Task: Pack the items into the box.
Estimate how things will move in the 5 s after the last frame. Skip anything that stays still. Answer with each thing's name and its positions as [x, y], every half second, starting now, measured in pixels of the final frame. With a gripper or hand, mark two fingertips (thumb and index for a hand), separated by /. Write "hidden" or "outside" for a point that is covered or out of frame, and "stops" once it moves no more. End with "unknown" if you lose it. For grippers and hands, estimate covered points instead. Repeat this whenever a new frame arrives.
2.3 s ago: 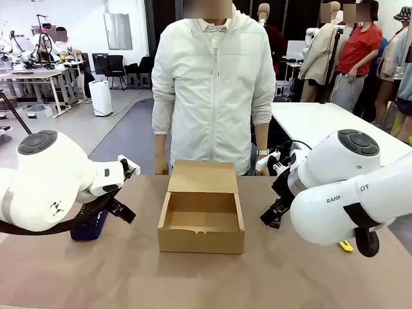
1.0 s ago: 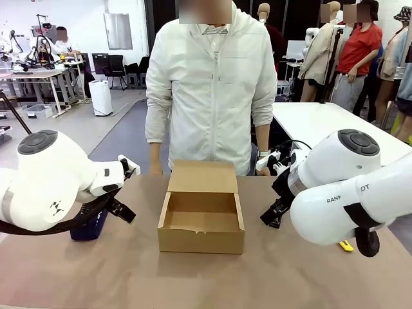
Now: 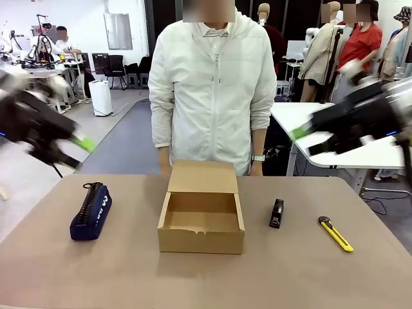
hand on the right: [251, 181]/[254, 187] [251, 178]/[254, 185] [265, 169]/[271, 178] [291, 180]/[306, 191] [297, 188]/[317, 199] [295, 186]/[315, 196] [288, 182]/[306, 193] [262, 173]/[269, 179] [248, 172]/[250, 176] [250, 179]/[252, 185] [248, 180]/[251, 187]
robot's left gripper: [80, 142]/[70, 162] outside outside stops
robot's right gripper: [319, 148]/[305, 128] outside outside outside outside outside/[411, 139] [383, 192]/[353, 187] [382, 195]/[352, 192] [356, 203]/[329, 207] [346, 210]/[321, 213] [352, 222]/[325, 226]

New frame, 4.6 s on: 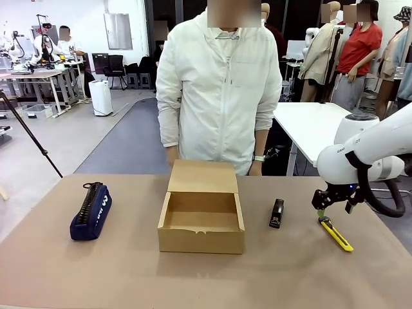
yellow utility knife: [335, 234] [335, 234] [335, 234] [335, 234] [336, 234] [336, 235] [337, 232] [349, 178] [351, 176] [319, 179] [265, 186]
robot's right gripper: [347, 212]/[321, 215] [352, 224]/[325, 228] [349, 227]/[323, 230] [348, 230]/[322, 234] [343, 232]/[324, 234] [338, 234]/[330, 234] [339, 230]/[331, 230] [353, 178]/[344, 178] [356, 174]/[347, 175] [311, 165]/[305, 168] [218, 179]/[215, 184]

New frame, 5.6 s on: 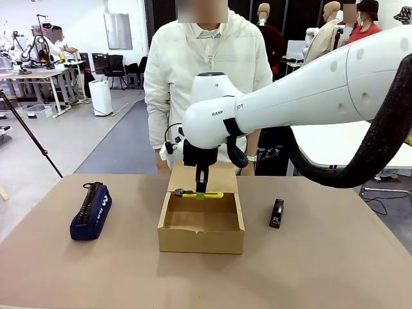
yellow utility knife: [199, 194] [204, 206] [206, 217] hidden hidden hidden hidden hidden hidden hidden hidden
hand on the left: [170, 178]/[167, 184] [170, 178]/[167, 184] [170, 177]/[167, 183] [170, 176]/[167, 183] [170, 176]/[167, 183] [171, 177]/[167, 183] [171, 177]/[168, 183] [171, 177]/[168, 184] [167, 177]/[164, 184] [158, 177]/[155, 184] [156, 178]/[153, 185]
hand on the right: [241, 180]/[244, 187] [242, 180]/[244, 187] [242, 180]/[245, 186] [243, 180]/[245, 186] [242, 180]/[245, 186] [241, 180]/[244, 186] [240, 178]/[243, 185] [239, 172]/[244, 179] [250, 174]/[263, 180] [253, 180]/[272, 189] [254, 180]/[274, 190]
robot's right gripper: [200, 194]/[200, 199] [208, 211]/[208, 216] [208, 215]/[207, 221] [207, 206]/[205, 221] [224, 181]/[216, 195] [311, 147]/[300, 143] [373, 181]/[369, 168] [381, 182]/[376, 168] stops

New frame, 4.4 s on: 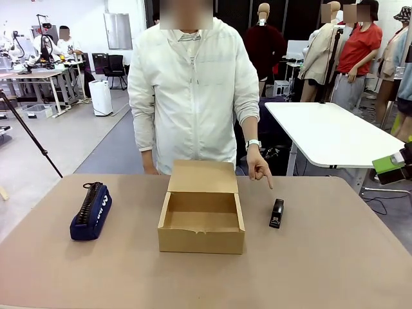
hand on the left: [158, 176]/[155, 184] [157, 177]/[153, 185] [156, 178]/[153, 185] [165, 177]/[162, 184] [171, 175]/[167, 182] stops
hand on the right: [252, 180]/[272, 189] [254, 181]/[273, 190] [256, 178]/[275, 188] [255, 174]/[269, 183] [247, 168]/[251, 173] [250, 178]/[254, 184] [243, 180]/[247, 186] stops
robot's right gripper: [380, 181]/[375, 168] [380, 181]/[375, 168] [334, 180]/[312, 176] [320, 187]/[294, 195] [314, 184]/[288, 191] [296, 189]/[273, 194] [295, 191]/[271, 194] [297, 194]/[271, 187] [297, 196]/[271, 189] [290, 213]/[265, 203] [288, 216]/[269, 208]

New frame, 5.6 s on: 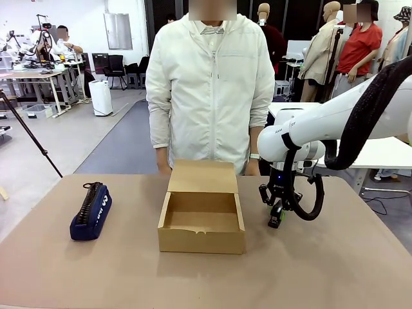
black stapler: [276, 214] [277, 202] [280, 187] [284, 171] [272, 175] [232, 188] [193, 200] [200, 198] [209, 209] [205, 215] [205, 221]
robot's right gripper: [282, 218]/[273, 215] [282, 218]/[273, 215] [287, 186]/[278, 185] [291, 178]/[281, 177] [267, 175]/[258, 175] [201, 182]/[194, 185] [203, 201]/[202, 206] [207, 197]/[207, 203] [217, 209]/[216, 215] [212, 210]/[211, 218] [213, 201]/[211, 218]

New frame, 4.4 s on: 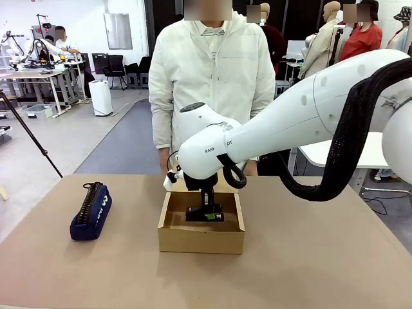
hand on the left: [173, 176]/[170, 183] [173, 176]/[170, 183] [173, 176]/[169, 182] [171, 176]/[168, 182] [171, 176]/[167, 182] [171, 176]/[167, 182] [177, 158]/[176, 165] [147, 162]/[131, 173] [129, 164]/[104, 178] [134, 164]/[113, 177] [147, 166]/[134, 176]
hand on the right: [243, 178]/[247, 185] [243, 178]/[247, 185] [243, 178]/[246, 185] [240, 178]/[244, 185] [238, 178]/[241, 185] [238, 178]/[241, 185] [236, 179]/[239, 185] [233, 178]/[236, 184] [231, 178]/[235, 184] [232, 179]/[236, 185] [234, 180]/[237, 187]
robot's left gripper: outside outside outside outside outside outside outside outside outside outside [87, 175]/[58, 180]
robot's right gripper: [212, 212]/[212, 219] [213, 203]/[211, 218] [212, 182]/[204, 201] [266, 160]/[242, 162] [359, 194]/[342, 168] [373, 186]/[367, 154] [371, 187]/[363, 156] stops

